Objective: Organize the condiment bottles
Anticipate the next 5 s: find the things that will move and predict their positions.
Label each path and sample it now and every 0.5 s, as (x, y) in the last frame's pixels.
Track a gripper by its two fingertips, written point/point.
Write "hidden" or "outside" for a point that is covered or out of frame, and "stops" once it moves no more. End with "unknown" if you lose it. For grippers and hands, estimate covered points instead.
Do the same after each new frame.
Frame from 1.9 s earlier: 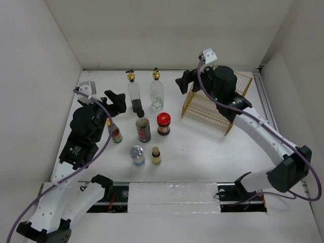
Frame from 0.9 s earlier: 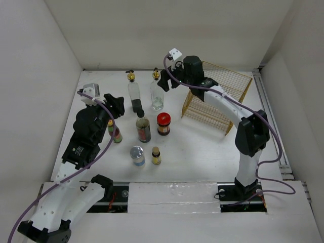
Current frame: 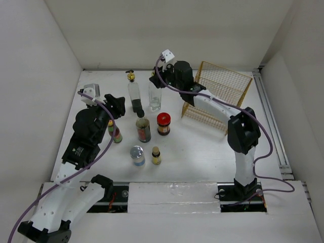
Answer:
empty clear glass bottle with gold pourer: (155, 92) (194, 54) (212, 47) (216, 50) (214, 58) (209, 74) (209, 79) stops
robot's left gripper: (112, 98)/(123, 97) (112, 98)/(122, 97) (112, 98)/(123, 97) (113, 98)/(124, 97) (113, 98)/(124, 97) (114, 98)/(124, 97) (115, 99)/(126, 98) (114, 99)/(125, 97) (106, 99)/(119, 95) stops
robot's right gripper: (150, 78)/(154, 75) (188, 28)/(195, 26) (216, 16)/(223, 16) (218, 23)/(226, 23) (217, 32)/(224, 33) (208, 53)/(215, 54) (204, 56)/(219, 58) (197, 53)/(207, 51) (156, 113)/(163, 97) (140, 127)/(145, 112) (135, 115)/(137, 110)

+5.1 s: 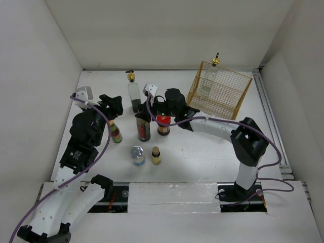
dark sauce bottle with black cap: (143, 126) (145, 99) (200, 72) (230, 62) (231, 63) (228, 70) (221, 85) stops
robot's right gripper: (134, 115)/(137, 110) (141, 85)/(145, 79) (220, 32)/(227, 31) (240, 36)/(248, 37) (236, 41)/(243, 42) (233, 47)/(239, 48) (223, 67)/(230, 67) (219, 68)/(231, 69) (227, 49)/(234, 49) (147, 85)/(153, 75) (126, 90)/(137, 80)

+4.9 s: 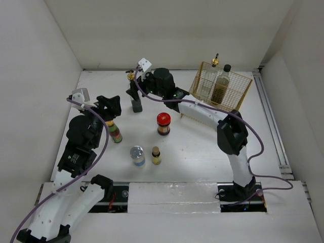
gold-pourer glass bottle with dark liquid: (134, 93) (134, 93) (137, 93) (155, 80) (204, 59) (242, 69) (246, 66) (247, 64) (243, 75) (238, 83) (236, 86)
robot's left gripper: (105, 99)/(118, 96) (106, 99)/(119, 96) (107, 99)/(120, 96) (108, 99)/(121, 96) (108, 99)/(121, 96) (109, 99)/(121, 96) (109, 99)/(122, 96) stops
robot's right gripper: (127, 91)/(137, 80) (125, 82)/(137, 76) (127, 79)/(133, 77) (139, 62)/(146, 60) (218, 22)/(227, 22) (253, 36)/(261, 38) (252, 40)/(260, 42) (258, 34)/(266, 36) (250, 51)/(257, 53) (245, 60)/(251, 62) (241, 69)/(247, 70)

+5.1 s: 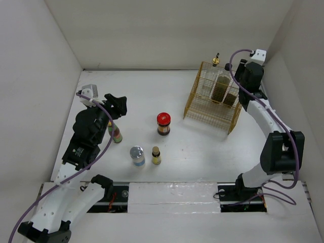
red-lidded jar: (164, 124) (164, 124) (164, 124) (164, 124) (165, 121) (181, 92) (205, 83) (205, 85) (203, 92) (204, 97) (205, 98)
robot's right gripper: (240, 69)/(248, 70) (237, 62)/(253, 66) (166, 102)/(178, 96) (157, 121)/(169, 112) (157, 123)/(167, 116) (175, 91)/(188, 86) (202, 73)/(216, 72) (201, 77)/(214, 76) (198, 85)/(210, 84) (197, 89)/(211, 88) (195, 78)/(207, 76)

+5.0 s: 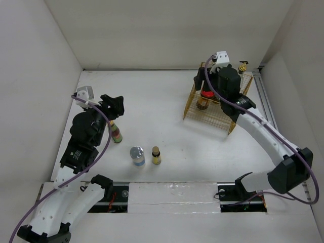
silver-lidded shaker with blue label: (138, 156) (138, 156) (138, 156) (138, 154) (141, 125) (210, 85) (233, 87) (231, 94) (227, 102) (225, 104) (224, 103)
robot's left gripper: (109, 99)/(121, 96) (100, 101)/(112, 96) (89, 105)/(103, 97) (90, 105)/(103, 97) (90, 105)/(104, 97) (96, 103)/(109, 97) (100, 102)/(114, 96) (100, 102)/(114, 96) (102, 102)/(116, 96) (102, 102)/(116, 96) (94, 102)/(100, 98)
robot's right gripper: (195, 78)/(207, 76) (151, 126)/(158, 114) (135, 161)/(137, 142) (133, 160)/(135, 145) (135, 130)/(139, 118) (212, 66)/(227, 62) (233, 75)/(247, 75) (229, 82)/(242, 82) (223, 94)/(235, 94) (220, 93)/(236, 93) (160, 93)/(168, 85)

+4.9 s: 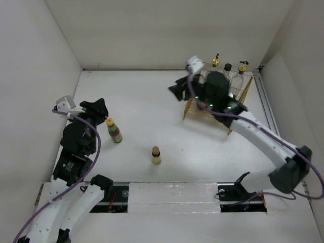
yellow-capped sauce bottle with green label: (114, 131) (114, 131) (115, 131) (130, 122) (185, 87) (206, 94) (205, 97) (204, 96) (200, 95) (200, 100) (200, 106)
robot's left gripper: (95, 102)/(102, 98) (81, 107)/(90, 100) (82, 106)/(92, 99) (86, 105)/(96, 98) (107, 100)/(119, 96) (113, 100)/(126, 97) stops
robot's right gripper: (169, 87)/(176, 82) (115, 137)/(119, 122) (107, 128)/(109, 122) (119, 118)/(122, 111) (185, 78)/(193, 74) (202, 85)/(210, 83) (201, 86)/(209, 85) (201, 83)/(209, 83) (198, 84)/(206, 83) (199, 91)/(207, 91) (196, 96)/(208, 96)

